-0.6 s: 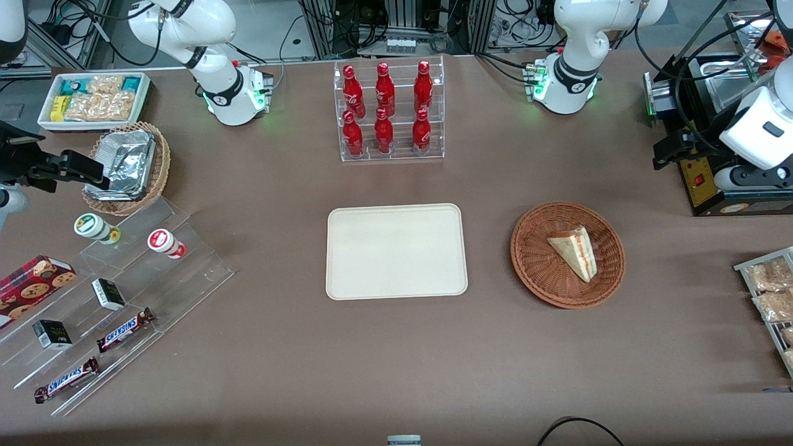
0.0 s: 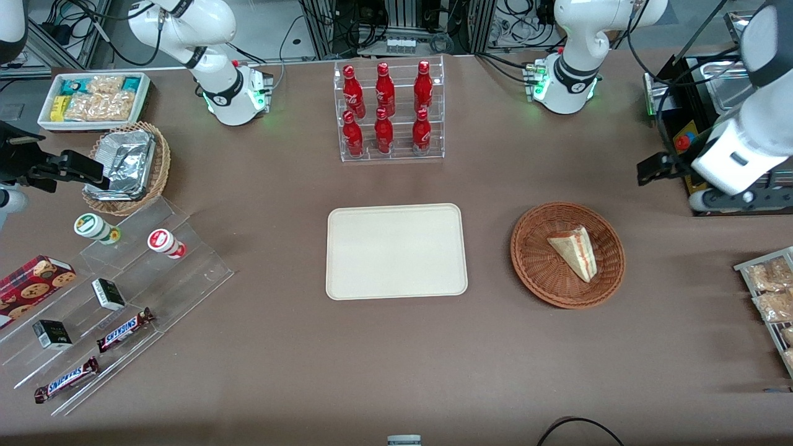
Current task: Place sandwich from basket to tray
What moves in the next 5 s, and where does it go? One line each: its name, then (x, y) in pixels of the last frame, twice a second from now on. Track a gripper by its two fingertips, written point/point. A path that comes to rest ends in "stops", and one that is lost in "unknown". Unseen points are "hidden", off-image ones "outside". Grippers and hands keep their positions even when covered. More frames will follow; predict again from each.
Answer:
triangular sandwich: (575, 253) (575, 253) (575, 253) (575, 253) (575, 253) (575, 253) (555, 257) (518, 264) (482, 271) (430, 260) (401, 251)
gripper: (641, 181)/(689, 180) (609, 204)/(650, 203) (595, 219)/(631, 212) (585, 236)/(612, 218) (571, 246)/(592, 224) (566, 249)/(583, 230) (574, 249)/(581, 241) (560, 249)/(565, 246) (486, 251)/(492, 249) (417, 236)/(422, 234) (390, 228)/(395, 226)

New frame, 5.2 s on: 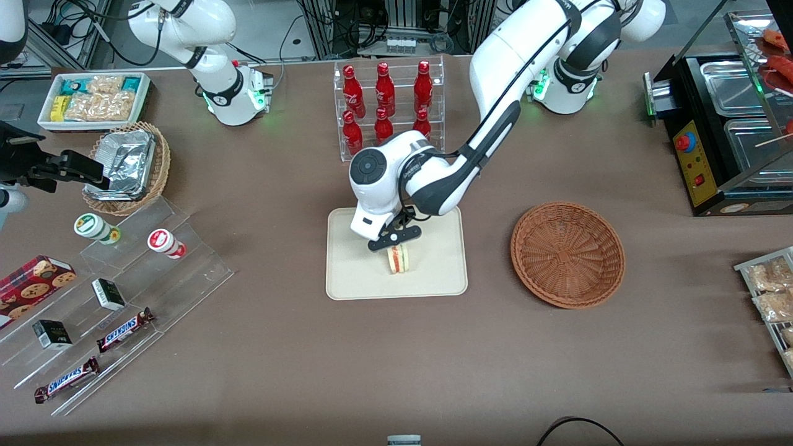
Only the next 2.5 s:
gripper: (391, 232)/(396, 230) (394, 236)/(399, 235) (380, 246)/(408, 237) (413, 241)/(451, 228) (480, 253)/(520, 243) (538, 236)/(581, 234)

